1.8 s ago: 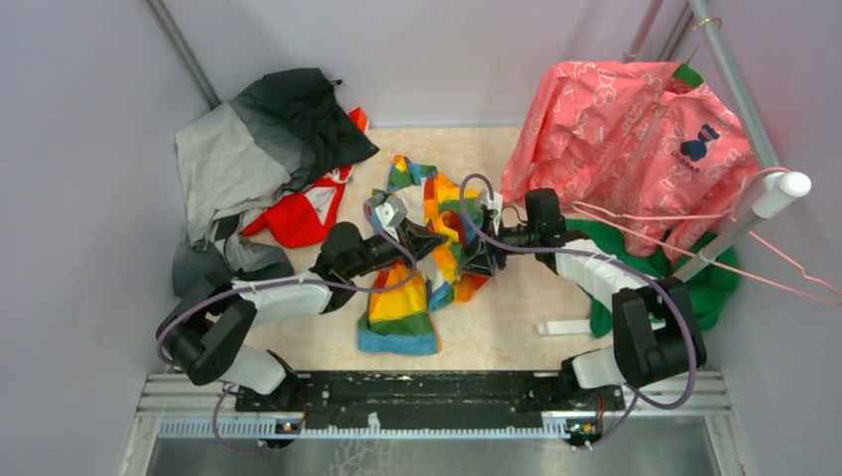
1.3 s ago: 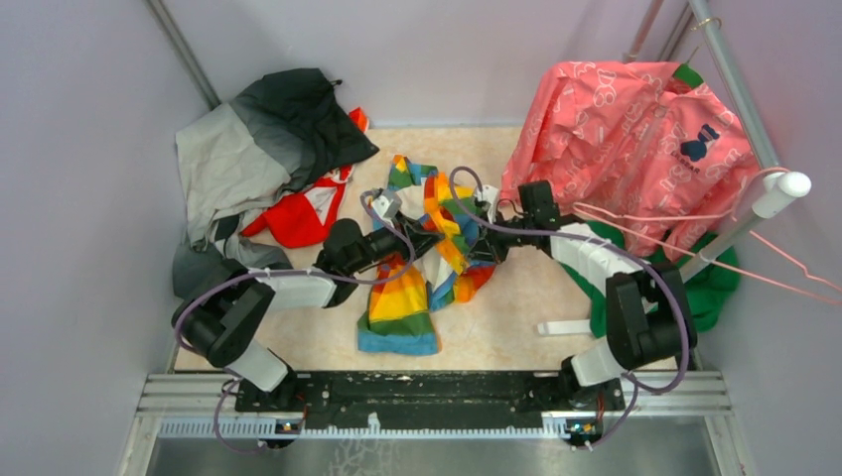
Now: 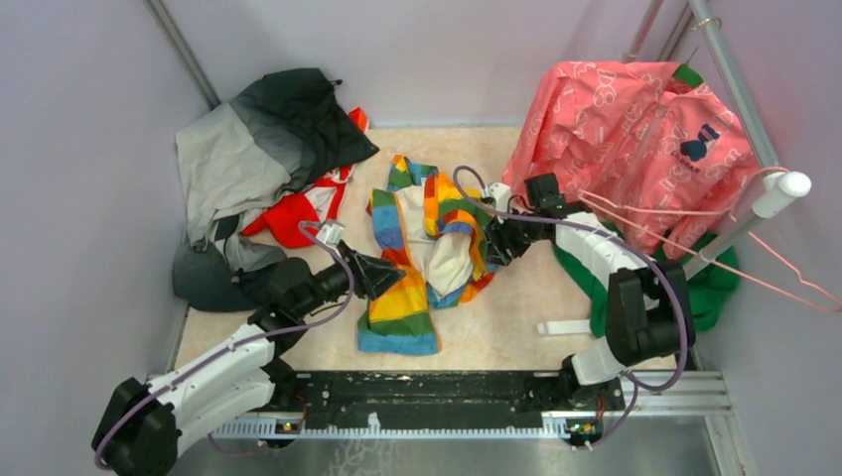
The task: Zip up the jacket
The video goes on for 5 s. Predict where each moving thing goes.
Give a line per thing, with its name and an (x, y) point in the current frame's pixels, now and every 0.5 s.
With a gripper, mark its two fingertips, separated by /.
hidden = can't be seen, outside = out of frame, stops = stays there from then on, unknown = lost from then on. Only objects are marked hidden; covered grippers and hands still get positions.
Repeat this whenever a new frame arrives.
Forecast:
robot's left gripper: (392, 263)/(403, 270) (389, 291)/(399, 294) (401, 321)/(428, 321) (410, 322)/(419, 322) (395, 317)/(419, 318) (400, 319)/(430, 314) (404, 323)/(426, 319) (415, 320)/(415, 320) (404, 301)/(404, 301) (411, 289)/(411, 289) (412, 284)/(412, 284)
robot's right gripper: (486, 261)/(497, 248) (489, 286)/(494, 266) (473, 324)/(469, 296) (469, 323)/(465, 295) (458, 332)/(453, 307) (457, 329)/(454, 303) (457, 328)/(454, 303) (451, 325)/(448, 301) (435, 313)/(434, 298) (428, 312)/(427, 306) (426, 310)/(426, 310)

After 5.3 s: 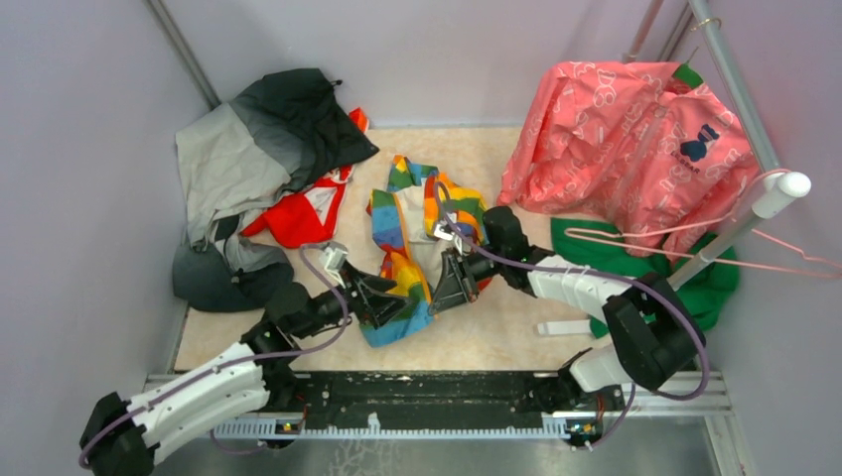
robot's left gripper: (396, 283)/(410, 298) (403, 318)/(415, 322) (418, 321)/(428, 324) (422, 321)/(426, 321) (425, 321)/(425, 321) (423, 324)/(423, 324) (422, 321)/(422, 321) stops
robot's right gripper: (427, 311)/(427, 311) (427, 312)/(427, 312) (426, 315)/(426, 315) (429, 316)/(429, 316) (428, 319)/(428, 319) (431, 315)/(430, 309) (468, 302)/(467, 272) (485, 277)/(494, 263) (486, 266)/(495, 254) (485, 266)/(490, 259) (483, 268)/(487, 264)

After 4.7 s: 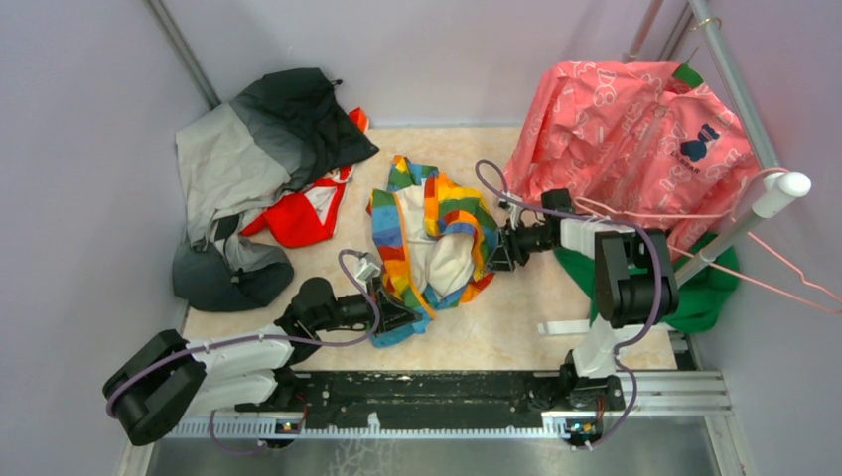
pink wire hanger: (705, 238) (705, 238) (705, 238) (705, 238) (702, 235) (696, 231) (692, 227) stops
robot's left gripper: (421, 316)/(421, 316) (421, 316)/(421, 316) (421, 317)/(421, 317) (422, 317)/(422, 317) (431, 298)/(431, 298) (440, 281)/(440, 281) stops
robot's right gripper: (484, 268)/(489, 262) (483, 268)/(485, 265) (480, 268)/(482, 264) (480, 267)/(480, 266) (472, 267)/(472, 267) (467, 276)/(467, 276) (464, 281)/(464, 280) (464, 280)/(464, 280) stops

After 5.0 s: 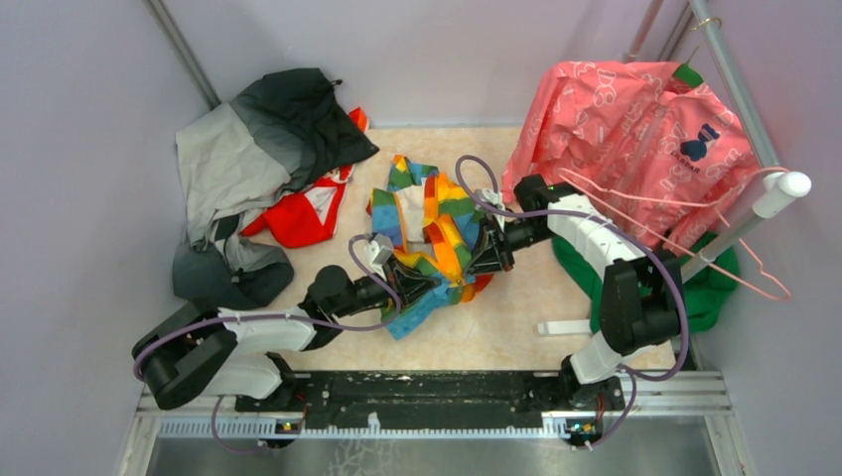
pink wire hanger: (691, 226) (691, 226) (691, 226) (691, 226) (691, 226) (692, 227) (695, 230) (699, 233) (703, 238) stops
robot's left gripper: (440, 281)/(440, 281) (441, 281)/(441, 281) (439, 280)/(439, 280) (440, 281)/(440, 281) (441, 280)/(441, 280) (441, 281)/(441, 281) (442, 282)/(442, 282) (444, 280)/(444, 280) (441, 280)/(441, 280) (442, 289)/(442, 289) (436, 298)/(436, 298)
robot's right gripper: (461, 274)/(460, 274) (460, 273)/(460, 273) (460, 272)/(460, 272) (460, 273)/(460, 273) (459, 273)/(459, 272) (458, 273)/(458, 273) (457, 272)/(457, 271) (455, 269)/(455, 269) (454, 269)/(454, 269) (448, 272)/(448, 272) (436, 288)/(436, 287)

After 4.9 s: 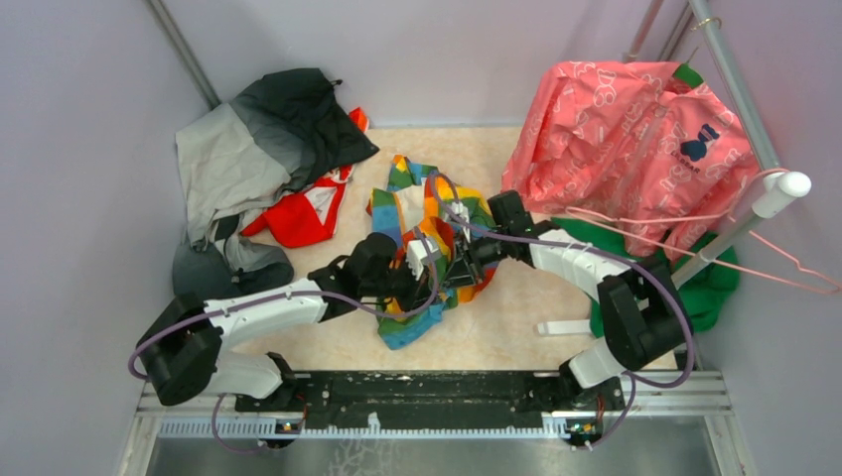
robot's left gripper: (439, 298)/(439, 298) (444, 309)/(444, 309) (439, 310)/(439, 310) (420, 304)/(426, 315) (430, 301)/(440, 319) (428, 292)/(449, 304) (426, 305)/(443, 312) (427, 300)/(440, 305) (434, 303)/(434, 303) (436, 318)/(436, 318) (437, 332)/(437, 332)

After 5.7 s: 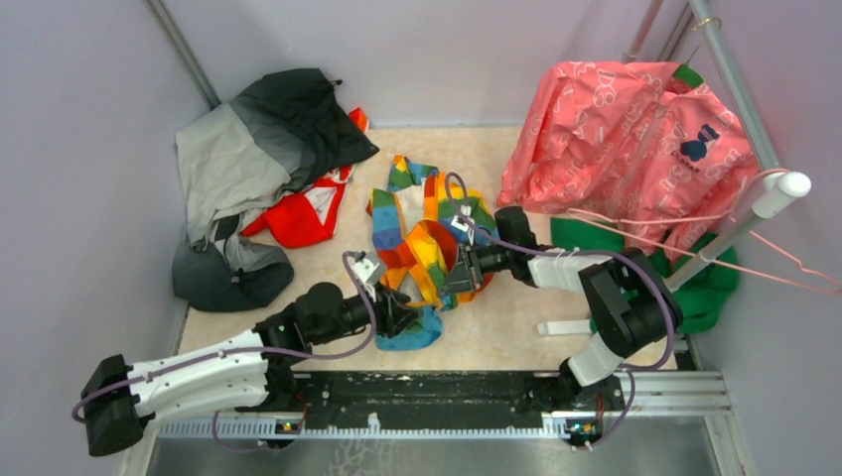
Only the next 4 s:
robot's left gripper: (412, 300)/(422, 312) (421, 316)/(431, 326) (427, 314)/(435, 320) (423, 329)/(433, 340) (420, 341)/(436, 346) (421, 327)/(440, 327) (430, 316)/(451, 315) (431, 322)/(431, 322) (439, 331)/(439, 331)

